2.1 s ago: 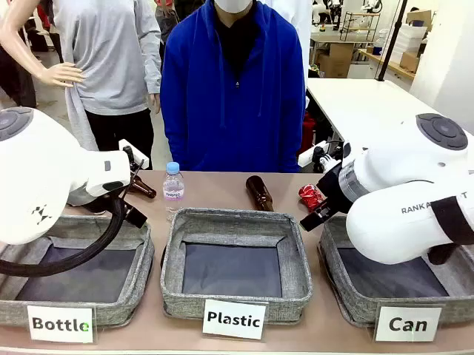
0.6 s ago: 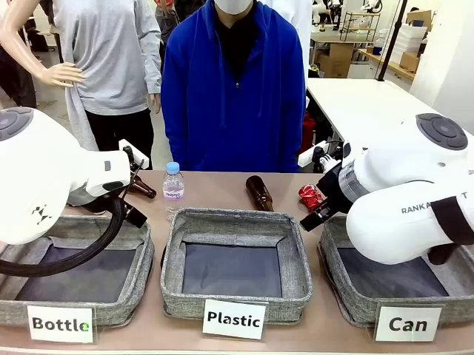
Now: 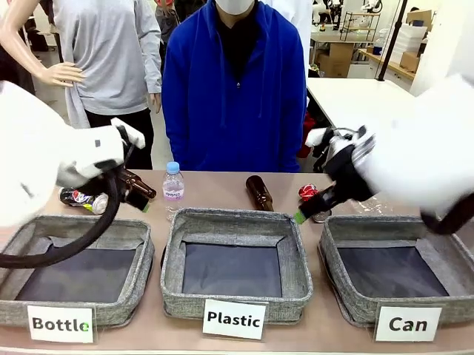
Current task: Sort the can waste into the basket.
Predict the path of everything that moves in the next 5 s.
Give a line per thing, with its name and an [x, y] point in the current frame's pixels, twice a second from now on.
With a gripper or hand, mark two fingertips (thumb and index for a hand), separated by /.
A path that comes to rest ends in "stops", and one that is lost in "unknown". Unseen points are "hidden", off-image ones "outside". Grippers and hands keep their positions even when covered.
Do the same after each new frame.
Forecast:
large clear plastic bottle: [365, 195] [365, 195] [365, 195] [365, 195] [365, 195] [365, 195] [357, 191] [321, 178] [278, 221] [236, 264] [236, 265]
hand on the right: outside outside outside outside [299, 165]/[308, 169] [345, 178]/[368, 180] [335, 183]/[367, 184] [304, 167]/[332, 162] [271, 204]/[284, 214] [237, 240]/[236, 266] [249, 182]/[255, 192]
robot's left gripper: [146, 209]/[118, 195] [65, 161]/[55, 174] outside outside outside [7, 172]/outside [65, 178]/[35, 178] [77, 178]/[47, 179] [79, 181]/[55, 177] [69, 193]/[73, 176] [73, 187]/[92, 166]
robot's right gripper: [324, 208]/[298, 218] [427, 180]/[414, 154] outside outside outside stops

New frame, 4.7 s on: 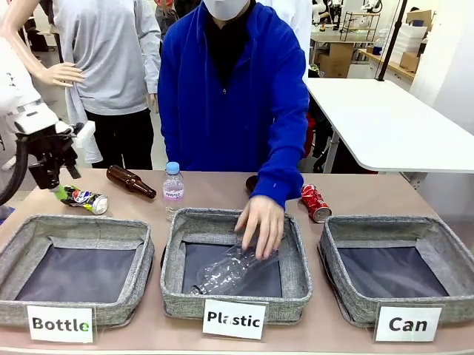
black Pepsi can: [84, 200] [84, 200] [84, 200] [84, 200] [85, 199] [81, 189] [44, 146] [22, 154] [32, 150] hidden hidden
brown glass bottle: [260, 195] [260, 195] [260, 195] [260, 195] [260, 195] [260, 195] [260, 195] [262, 194] [259, 171] [200, 185] [128, 229]
hand on the right: [236, 230]/[244, 249] [258, 150]/[263, 154] outside outside outside outside [261, 166]/[269, 175] [250, 180]/[271, 189] [256, 153]/[268, 174] [203, 160]/[205, 179] [129, 204]/[137, 223]
robot's left gripper: [63, 198]/[79, 179] [69, 191]/[90, 170] [69, 200]/[90, 180] [74, 217]/[94, 199] [86, 209]/[91, 205] [82, 206]/[87, 201] [54, 171]/[54, 171] [32, 187]/[32, 187] [38, 177]/[38, 177] [80, 163]/[80, 163] outside

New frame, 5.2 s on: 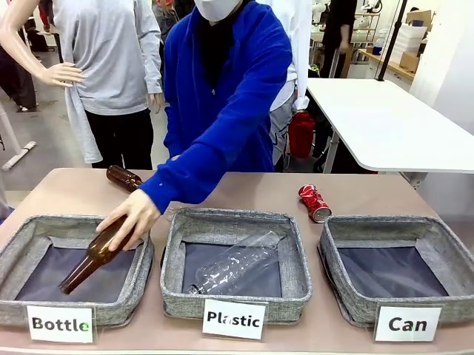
black Pepsi can: hidden hidden hidden hidden [174, 149] [271, 183] [368, 216] [423, 243] [415, 259] [407, 276] [402, 285]
brown glass bottle: [100, 252] [93, 268] [93, 268] [94, 269] [96, 270] [97, 270] [98, 271] [98, 271] hidden hidden hidden
hand on the right: [98, 229]/[112, 249] [99, 237]/[101, 252] [236, 143]/[232, 149] outside outside outside outside outside outside outside outside
robot's left gripper: outside outside outside [24, 192]/[24, 192] [194, 174]/[194, 174] [335, 205]/[335, 205] [418, 256]/[418, 256] [419, 256]/[419, 256] [412, 263]/[410, 239] [414, 259]/[409, 229] [409, 252]/[405, 223]

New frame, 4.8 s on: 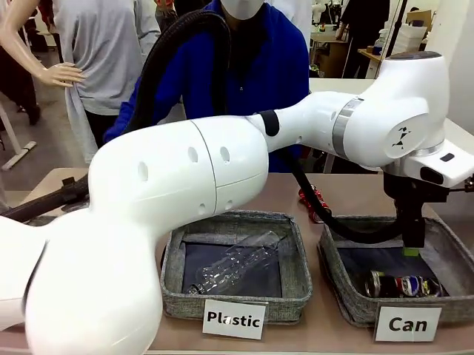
brown glass bottle: hidden hidden [50, 257] [62, 263] [72, 267] stops
hand on the left: outside outside [61, 267]/[20, 261] [71, 267]/[33, 270] [79, 218]/[58, 225] outside outside outside outside [201, 155]/[199, 163] [191, 167]/[166, 175]
robot's left gripper: [411, 254]/[407, 228] [401, 242]/[395, 221] [339, 165]/[333, 151] [256, 170]/[252, 156] [228, 233]/[230, 211] [213, 205]/[214, 185] [104, 161]/[105, 153] [1, 166]/[14, 173] outside/[12, 174] stops
robot's right gripper: outside outside outside/[463, 164] [438, 198]/[419, 165] [446, 197]/[427, 163] [445, 198]/[426, 163] [386, 178]/[373, 140] [339, 171]/[337, 125] [346, 171]/[345, 126] stops

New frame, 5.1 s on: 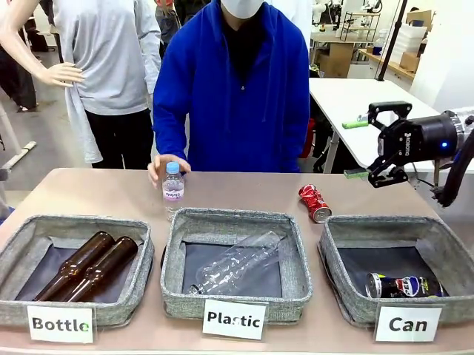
crushed red can: [315, 203] [315, 203] [315, 203] [315, 203] [315, 203] [314, 203] [313, 203] [311, 203] [313, 187] [358, 173] [395, 198]
small water bottle with blue cap: [173, 192] [184, 176] [197, 192] [206, 239] [206, 251] stops
hand on the left: [189, 170]/[158, 178] [201, 169]/[178, 165] [213, 189]/[202, 189] [218, 217]/[217, 230] [210, 183]/[209, 193] [203, 141]/[200, 152] outside outside outside outside outside
robot's right gripper: [345, 173]/[342, 129] [358, 168]/[332, 146] [370, 173]/[339, 157] [351, 188]/[320, 185] [322, 205]/[295, 204] [317, 209]/[296, 209] [311, 210]/[305, 210] [314, 209]/[305, 209] [315, 197]/[306, 198] [353, 173]/[347, 175] [409, 217]/[405, 222]

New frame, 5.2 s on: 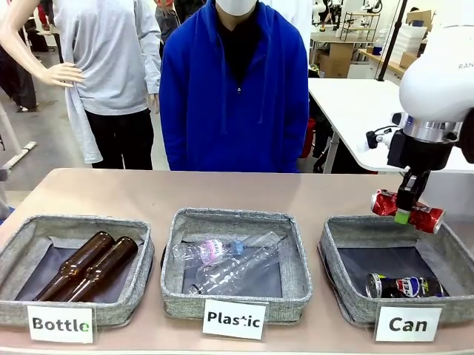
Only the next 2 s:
crushed red can: [407, 212] [374, 257] stops
robot's right gripper: [404, 216]/[400, 222] [402, 210]/[393, 221] [396, 204]/[381, 214] [374, 186]/[368, 166] [380, 178]/[388, 144]

